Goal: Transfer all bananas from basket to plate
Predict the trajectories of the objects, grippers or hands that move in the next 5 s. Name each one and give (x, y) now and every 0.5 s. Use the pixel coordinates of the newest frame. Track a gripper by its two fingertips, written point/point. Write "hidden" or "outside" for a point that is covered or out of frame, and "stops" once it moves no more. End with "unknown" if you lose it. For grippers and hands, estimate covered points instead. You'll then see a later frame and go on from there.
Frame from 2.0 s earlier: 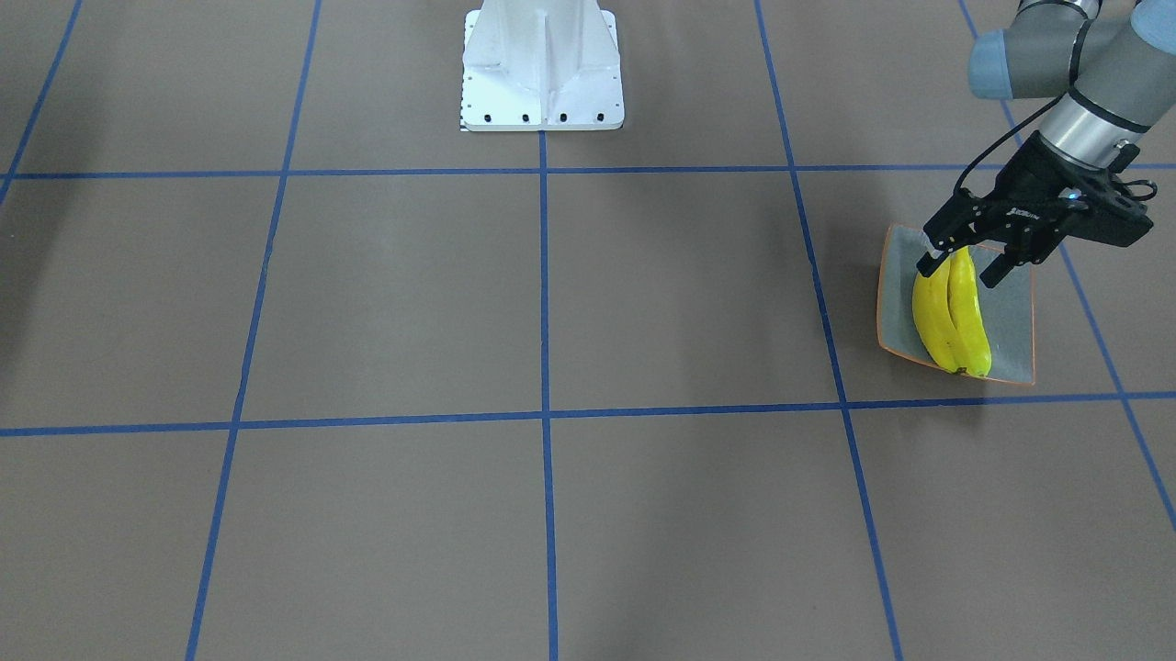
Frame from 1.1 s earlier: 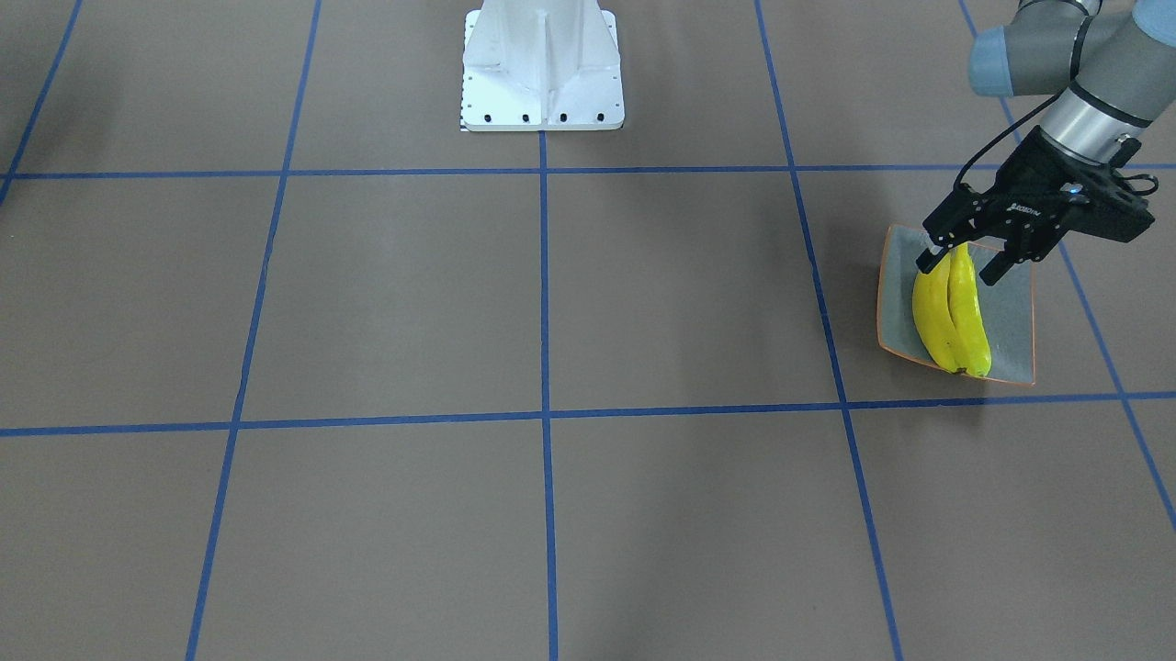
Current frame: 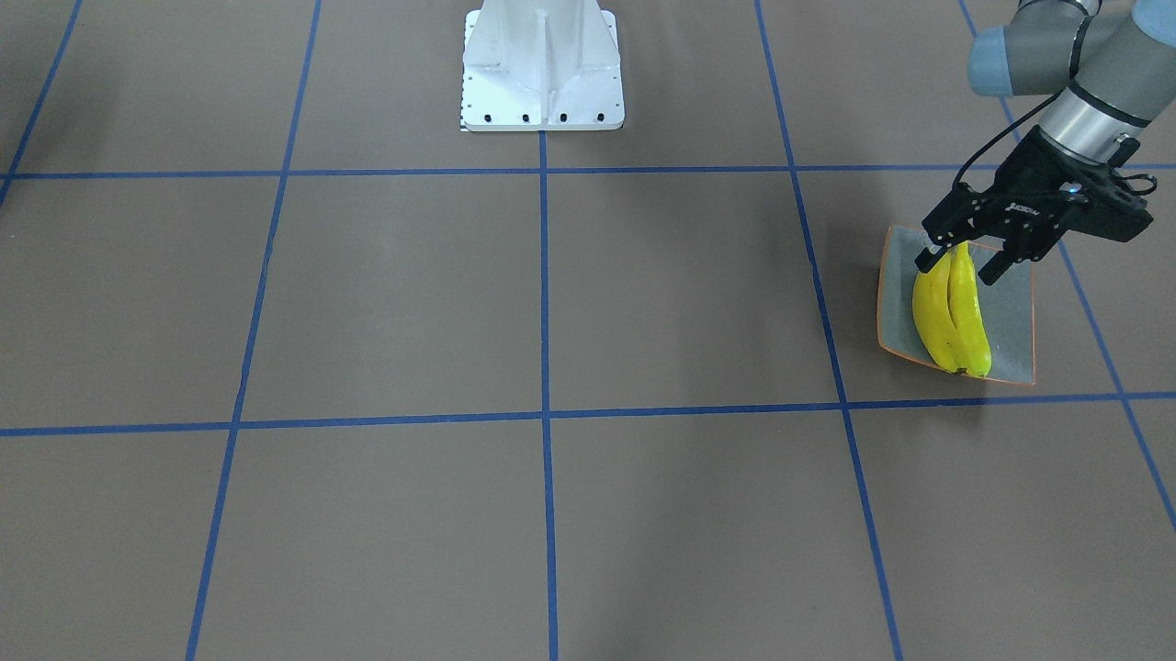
robot's left gripper: (982, 282)/(923, 269) (982, 282)/(923, 270) (982, 282)/(923, 270) (983, 282)/(923, 270) (982, 282)/(923, 270) (981, 283)/(922, 270) (981, 282)/(923, 270) (980, 281)/(921, 269) (972, 278)/(913, 264) (965, 278)/(907, 264) (907, 282)/(844, 253)
robot's right gripper: outside outside outside outside outside outside outside outside outside (49, 347)/(6, 364) (250, 302)/(214, 315)

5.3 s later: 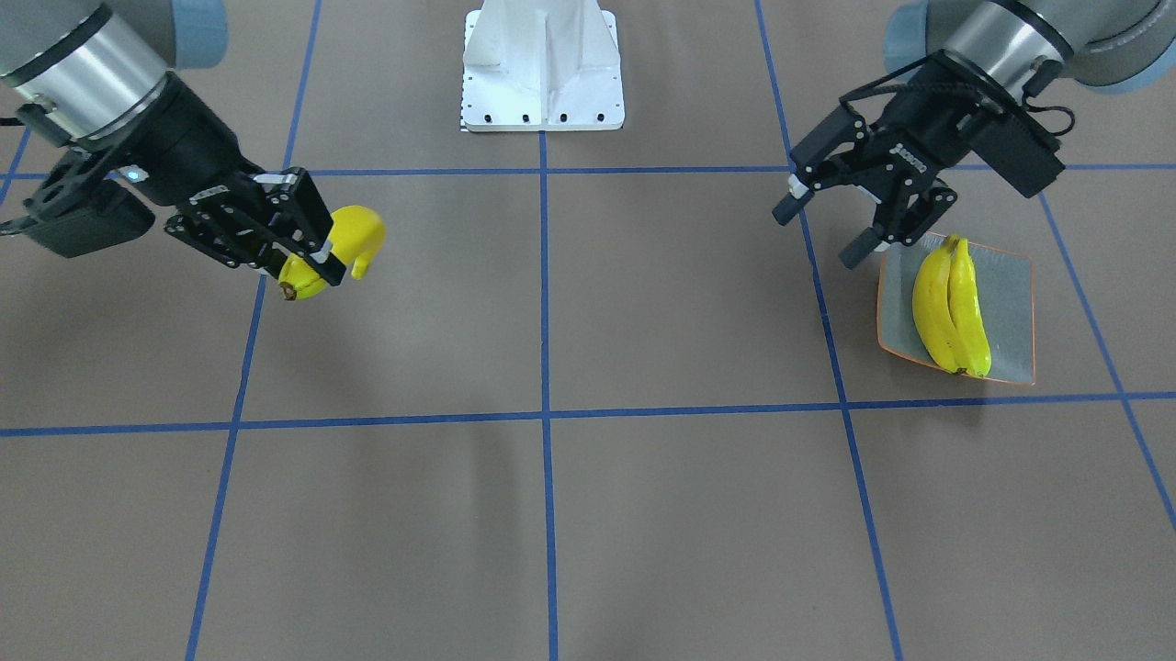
yellow banana: (338, 248) (426, 221) (495, 195) (529, 174) (544, 160) (552, 153) (558, 148) (562, 145) (599, 162) (652, 183) (758, 212)
robot's left gripper: (850, 265)/(787, 224) (741, 217)/(682, 161) (676, 189)/(620, 126) (635, 169)/(581, 103) (609, 165)/(556, 99) (595, 157)/(543, 91) (576, 143)/(542, 97) (575, 142)/(550, 109) (593, 153)/(568, 122) (678, 182)/(654, 160) (794, 219)/(769, 209)
robot's right gripper: (335, 278)/(301, 286) (446, 254)/(414, 257) (513, 224)/(477, 224) (549, 198)/(512, 196) (568, 181)/(530, 179) (573, 177)/(535, 176) (576, 169)/(538, 169) (579, 160)/(530, 165) (572, 146)/(481, 161) (450, 225)/(359, 234) (280, 263)/(184, 274)

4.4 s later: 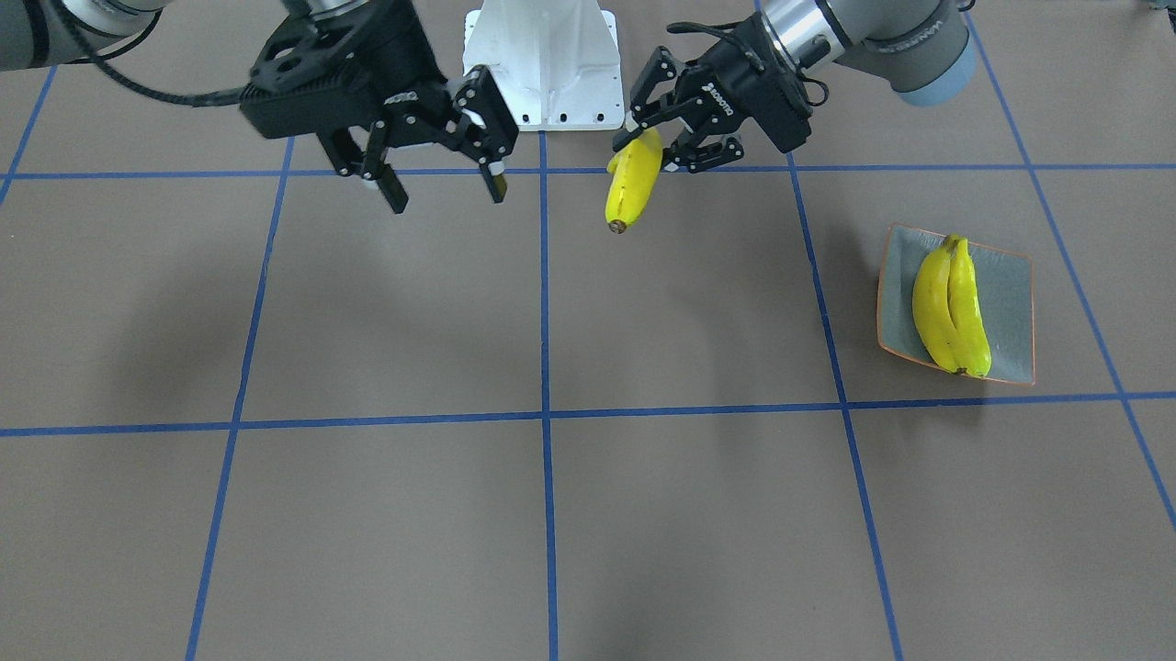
yellow banana: (632, 178) (739, 207) (846, 236) (953, 264) (973, 278) (969, 293) (948, 313) (923, 327) stops
robot's left gripper: (659, 178)/(635, 154) (774, 211)/(748, 199) (874, 241)/(848, 238) (959, 249)/(930, 248) (979, 260)/(949, 261) (971, 268)/(941, 270) (965, 287)/(934, 289) (975, 290)/(918, 293) (976, 283)/(908, 283) (946, 254)/(878, 245) (939, 251)/(870, 240)
robot's right gripper: (480, 209)/(389, 219) (310, 262)/(214, 272) (130, 260)/(29, 278) outside outside outside outside outside outside outside outside

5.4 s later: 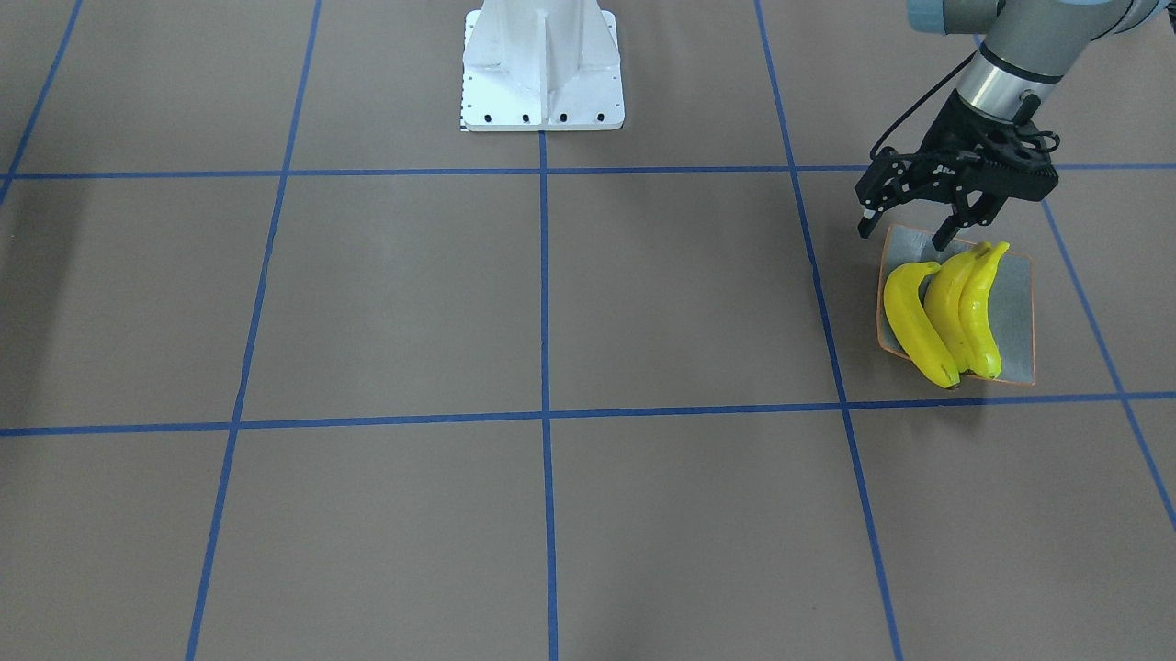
robot's left gripper: (933, 245)/(864, 232) (930, 241)/(861, 226) (929, 239)/(860, 224) (930, 240)/(860, 224) (931, 240)/(861, 225) (931, 240)/(862, 225) (931, 240)/(861, 225) (931, 241)/(862, 227) (930, 239)/(860, 224) (927, 236)/(858, 221) (911, 236)/(841, 218)

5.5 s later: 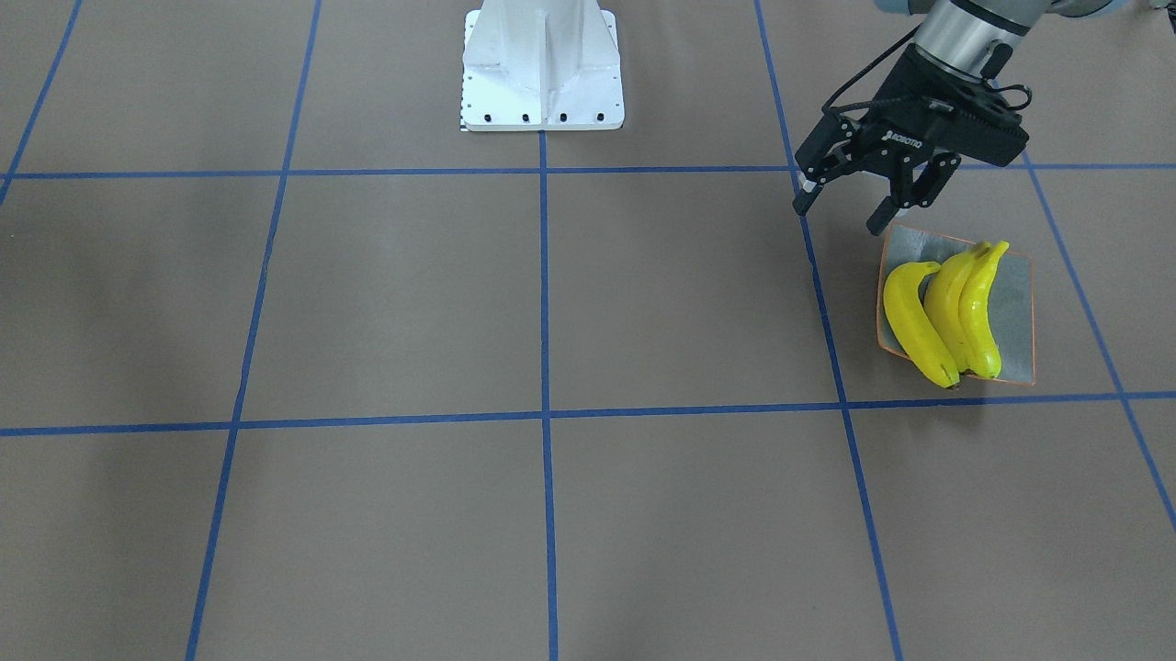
long yellow banana: hidden (257, 241) (355, 228) (438, 215) (510, 202) (557, 188) (568, 180) (570, 187) (572, 193) (586, 200) (657, 212)
robot's left gripper: (861, 231)/(793, 211) (808, 218)/(739, 189) (740, 192)/(677, 146) (663, 160)/(603, 99) (647, 157)/(586, 97) (644, 157)/(583, 95) (643, 164)/(582, 103) (620, 158)/(584, 123) (614, 153)/(583, 121) (615, 155)/(586, 127) (624, 162)/(596, 135)
robot's right gripper: outside (243, 271)/(205, 269) (398, 254)/(364, 246) (496, 248)/(460, 236) (561, 235)/(523, 224) (587, 213)/(548, 203) (602, 200)/(562, 192) (611, 192)/(570, 184) (615, 187)/(573, 181) (624, 175)/(547, 172) (578, 182)/(487, 183)

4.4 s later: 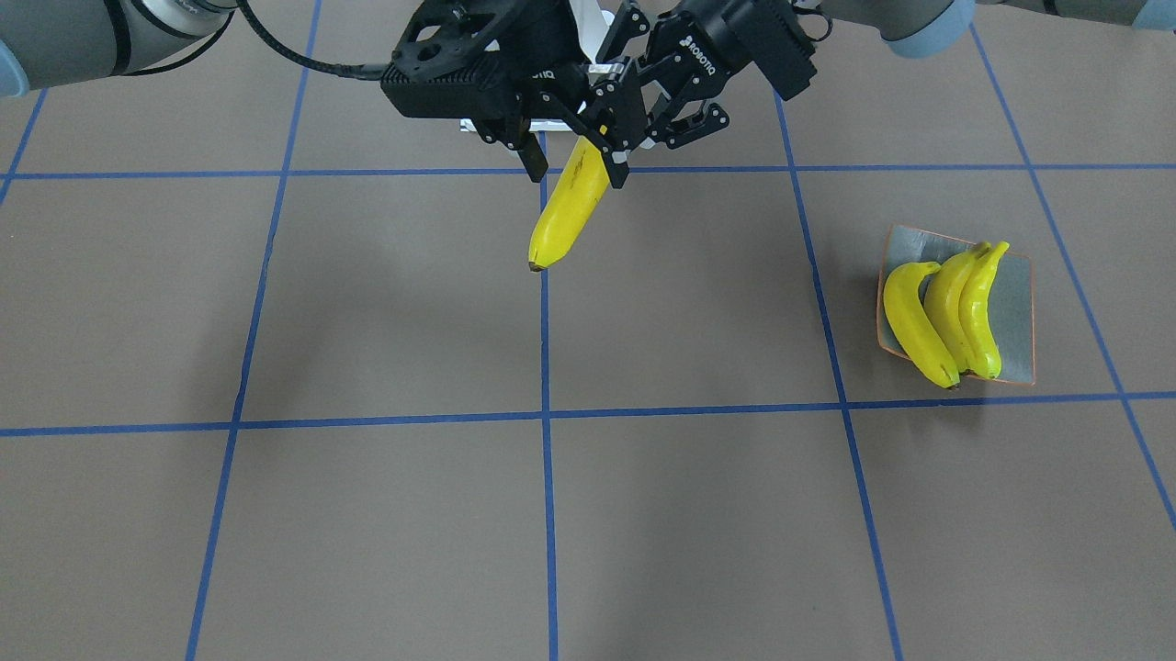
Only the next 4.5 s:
long yellow banana: (573, 198) (644, 210) (715, 222) (786, 234) (842, 246) (894, 259) (947, 272) (958, 279) (955, 285) (951, 290)
robot's left gripper: (614, 154)/(585, 126) (621, 160)/(593, 133) (666, 178)/(639, 156) (785, 199)/(759, 182) (915, 213)/(887, 196) (954, 234)/(926, 213) (994, 261)/(973, 237) (1011, 288)/(992, 263) (1004, 296)/(987, 270) (1016, 304)/(985, 257)
robot's right gripper: (623, 180)/(553, 176) (597, 174)/(506, 174) (437, 251)/(347, 251) (197, 303)/(97, 311) outside outside outside outside stops

